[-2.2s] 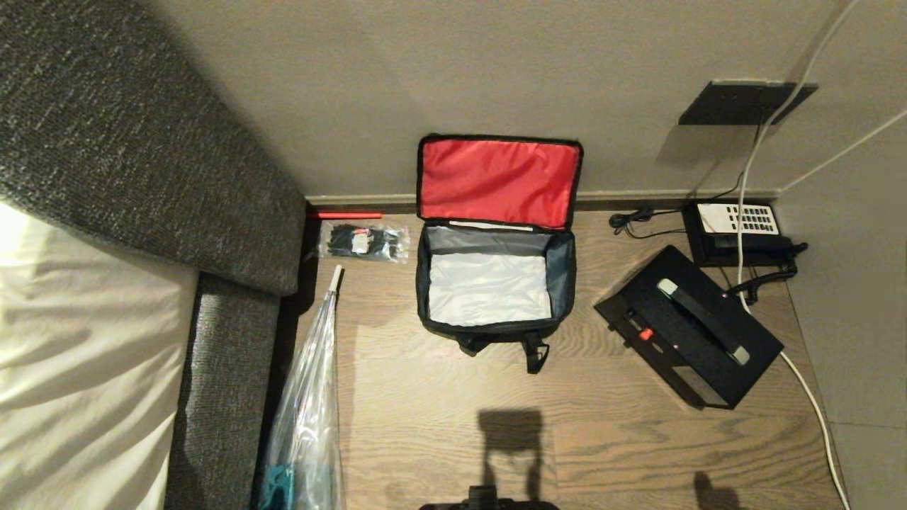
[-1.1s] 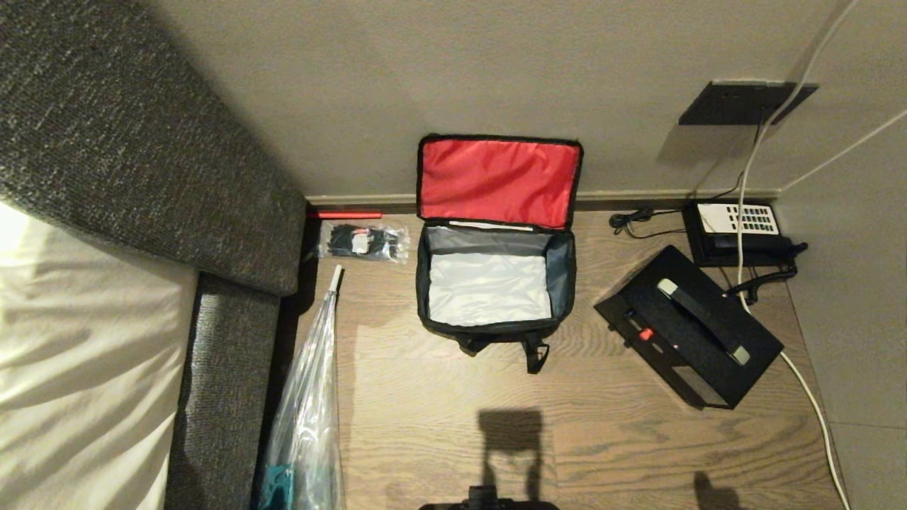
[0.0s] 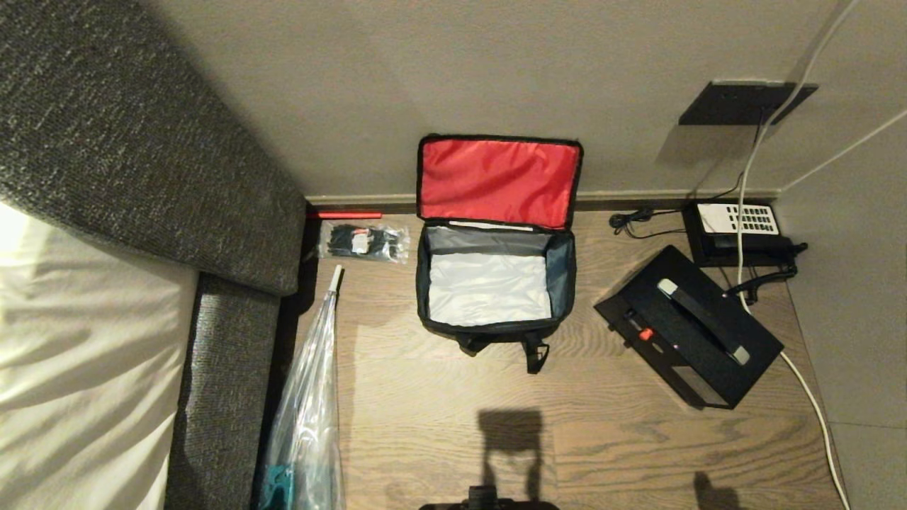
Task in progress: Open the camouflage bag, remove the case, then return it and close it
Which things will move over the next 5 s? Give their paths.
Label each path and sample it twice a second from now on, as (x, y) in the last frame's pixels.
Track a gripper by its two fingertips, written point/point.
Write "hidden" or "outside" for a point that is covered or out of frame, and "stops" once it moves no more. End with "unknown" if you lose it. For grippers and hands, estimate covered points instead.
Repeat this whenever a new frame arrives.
robot's right gripper: outside outside outside outside (879, 412)/(881, 412) (724, 313)/(725, 313) (687, 335)/(718, 329) (717, 335)/(768, 308) (716, 339)/(774, 310) (696, 333)/(754, 307) (687, 315)/(739, 286)

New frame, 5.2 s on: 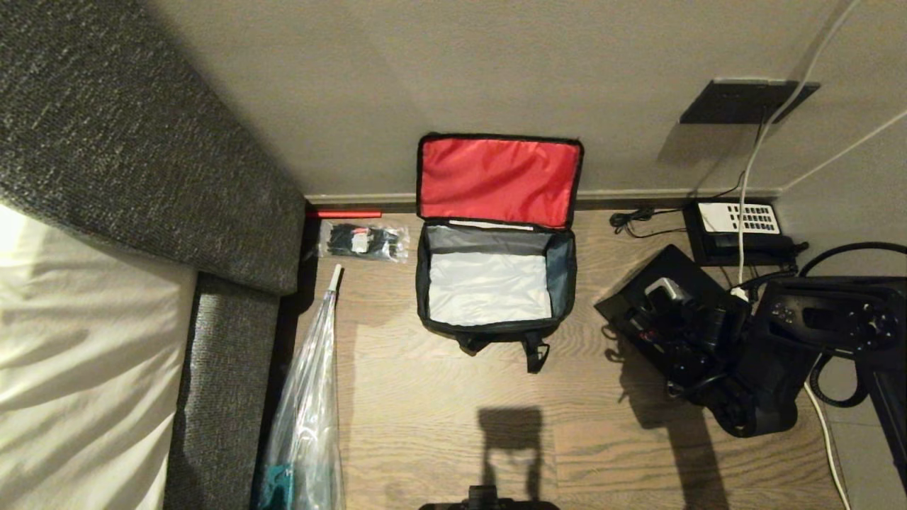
black case with handle: (689, 326) (689, 326) (689, 326) (690, 325) (692, 324) (693, 330) (693, 329) (701, 296) (690, 273) (669, 260) (638, 248)
robot's right gripper: (688, 318)/(738, 288) (696, 312)/(744, 281) (710, 309)/(756, 276) (712, 308)/(760, 276) (724, 303)/(745, 290) (730, 304)/(734, 301) (734, 292)/(738, 290) (755, 254)/(759, 250) (744, 223)/(749, 218) (723, 200)/(728, 195) (675, 182)/(680, 177)

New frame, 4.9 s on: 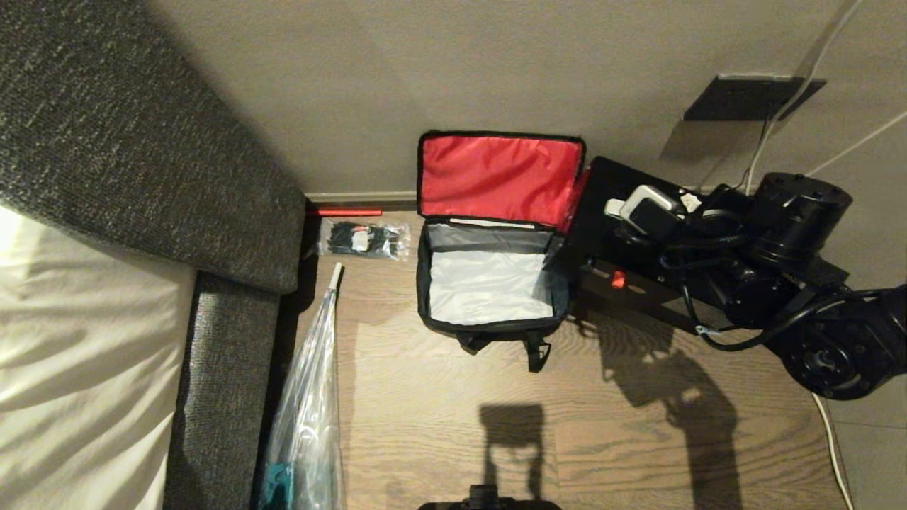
black case with handle: (652, 251) (601, 240) (559, 227) (524, 233) (500, 244) (503, 253) (515, 255) (519, 254) (522, 257) (524, 261) (514, 269)
robot's right gripper: (691, 186)/(696, 181) (632, 176)/(636, 171) (584, 165)/(588, 160) (540, 166)/(543, 160) (495, 192)/(497, 186) (497, 203)/(499, 198) (513, 203)/(516, 198) (514, 202)/(516, 197) (519, 204)/(521, 198) (518, 210)/(520, 205) (511, 225)/(513, 220)

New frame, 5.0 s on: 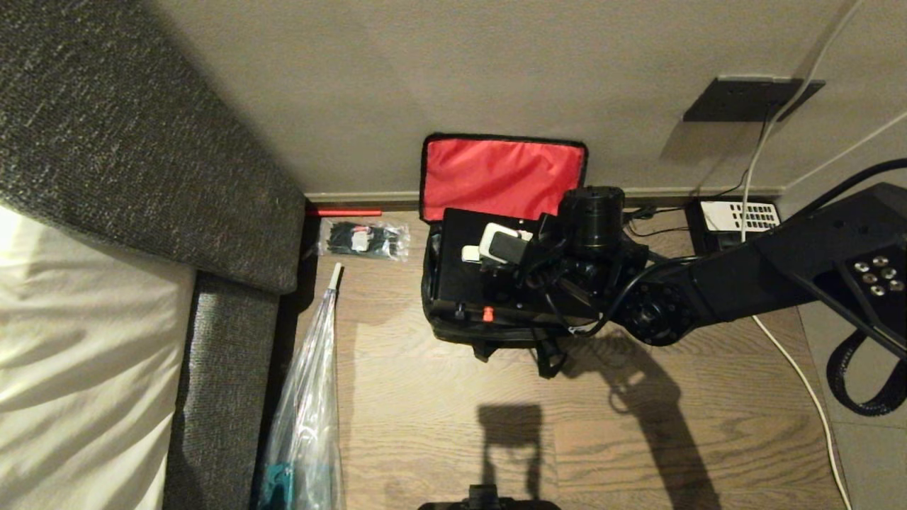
black case with handle: (514, 269) (512, 272) (519, 268) (519, 262) (519, 259) (519, 257) (518, 259) (517, 266) (515, 272) (509, 281) (500, 291)
robot's right gripper: (511, 225)/(513, 220) (508, 229)/(510, 225) (510, 224)/(511, 219) (508, 211)/(509, 205) (510, 208)/(511, 203) (508, 204)/(510, 198) (509, 202)/(510, 196) (512, 209)/(513, 203) (507, 224)/(508, 219) (494, 228)/(495, 223) (490, 251)/(491, 246)

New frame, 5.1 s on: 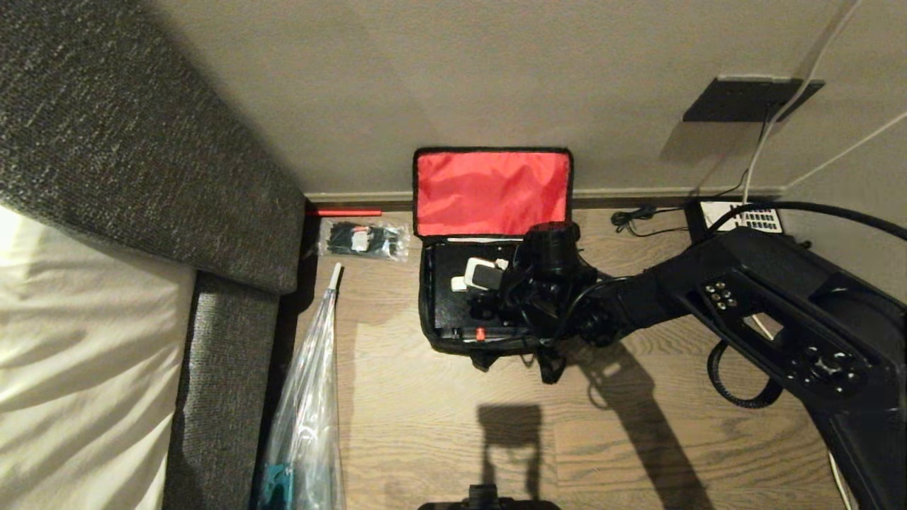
black case with handle: (497, 293) (496, 291) (495, 289) (495, 289) (495, 289) (495, 289) (495, 292) (496, 315) (497, 326) (497, 337) (497, 347)
dark bag with red-lined lid: (496, 255) (495, 254) (495, 254) (495, 254) (495, 254) (495, 254) (495, 257) (496, 280) (497, 291) (498, 302) (499, 312)
robot's right gripper: (489, 255)/(491, 249) (486, 269)/(496, 235) (517, 272)/(534, 220) (670, 258)/(672, 255) outside outside outside outside outside outside (761, 367)/(763, 367)

